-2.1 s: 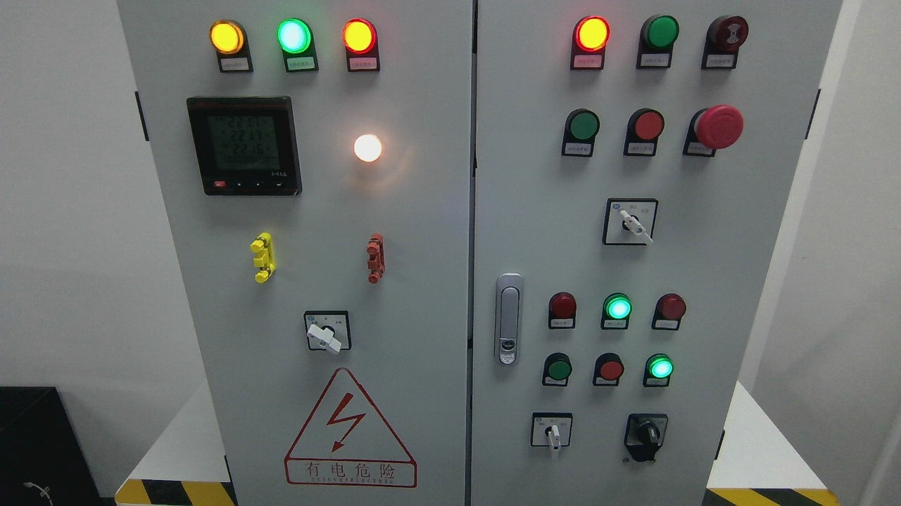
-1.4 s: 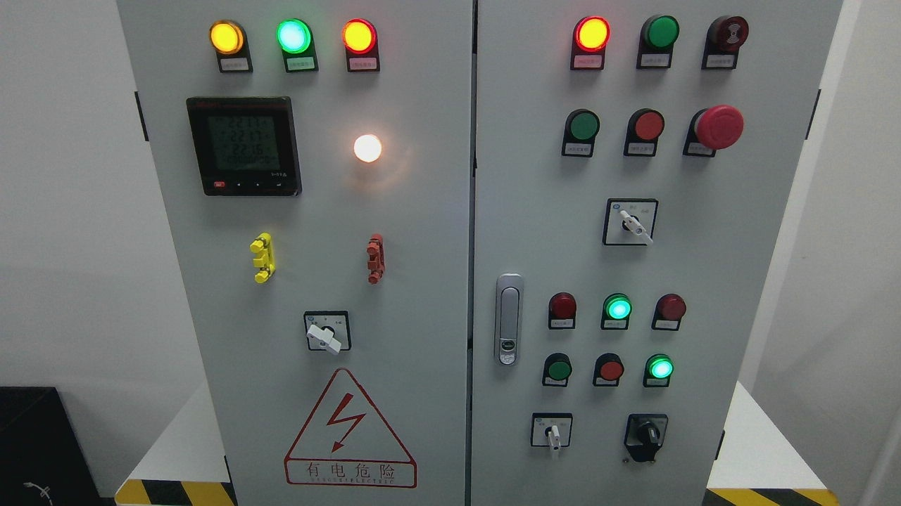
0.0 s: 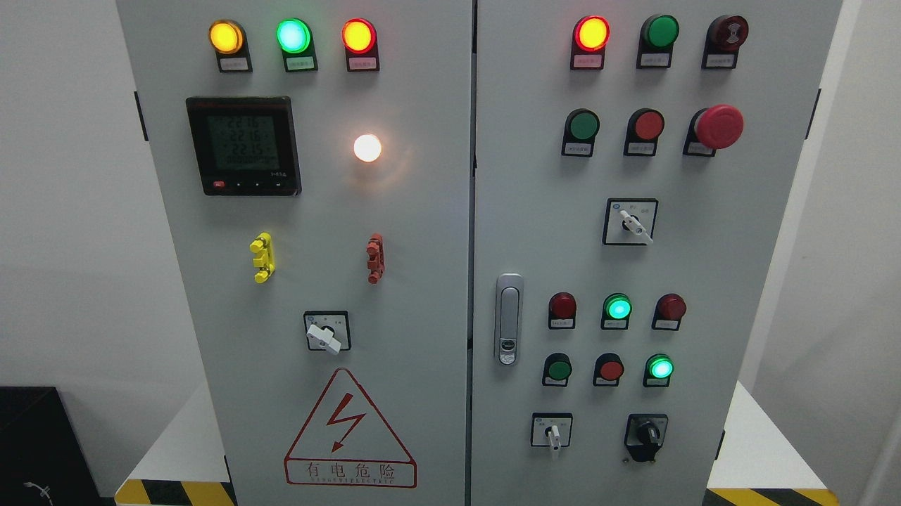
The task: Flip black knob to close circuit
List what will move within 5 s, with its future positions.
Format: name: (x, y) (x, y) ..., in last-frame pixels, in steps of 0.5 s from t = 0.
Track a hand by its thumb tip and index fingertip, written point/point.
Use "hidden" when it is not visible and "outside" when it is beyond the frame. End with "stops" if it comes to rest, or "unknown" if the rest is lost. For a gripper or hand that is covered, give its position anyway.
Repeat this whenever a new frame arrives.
robot hand: outside outside outside outside outside outside (639, 478)/(690, 502) (633, 466)/(686, 487) (633, 453)/(683, 478) (632, 447)/(681, 473) (632, 441)/(682, 471)

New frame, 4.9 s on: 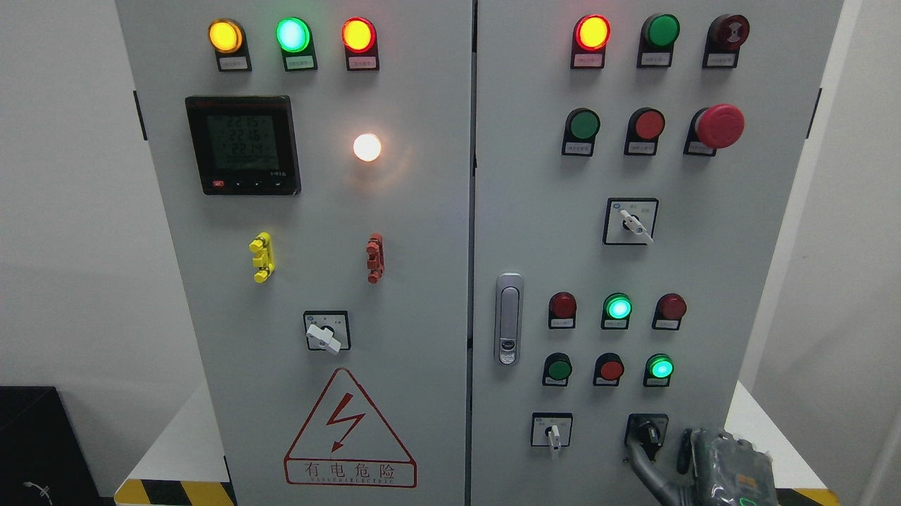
robot hand: (632, 441)/(681, 471) (632, 441)/(683, 472) (633, 441)/(690, 475) (634, 442)/(695, 477) (638, 443)/(699, 476) (644, 446)/(703, 474) (649, 448)/(707, 473) (651, 448)/(710, 472) (652, 447)/(711, 471) (653, 447)/(712, 471) (649, 448)/(701, 467)

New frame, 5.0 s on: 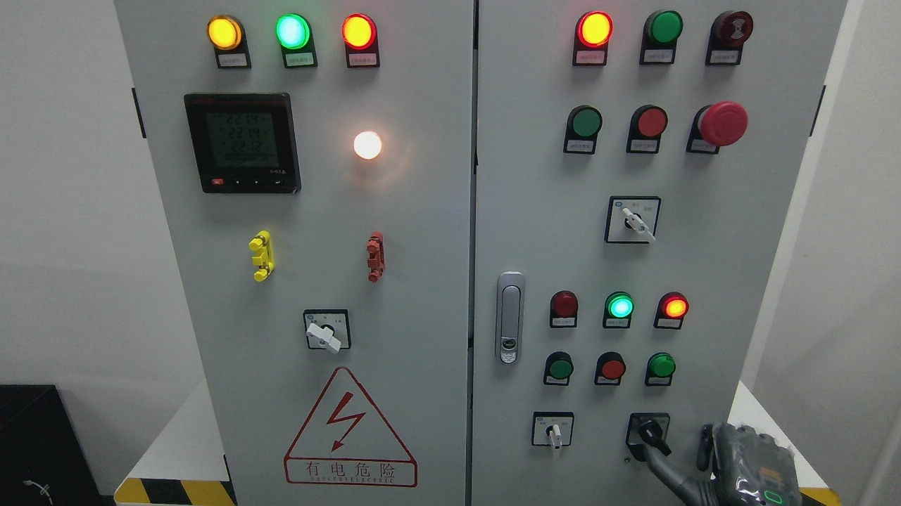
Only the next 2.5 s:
robot hand: (649, 448)/(701, 467) (643, 446)/(695, 465) (631, 462)/(681, 482) (628, 490)/(668, 497) outside outside

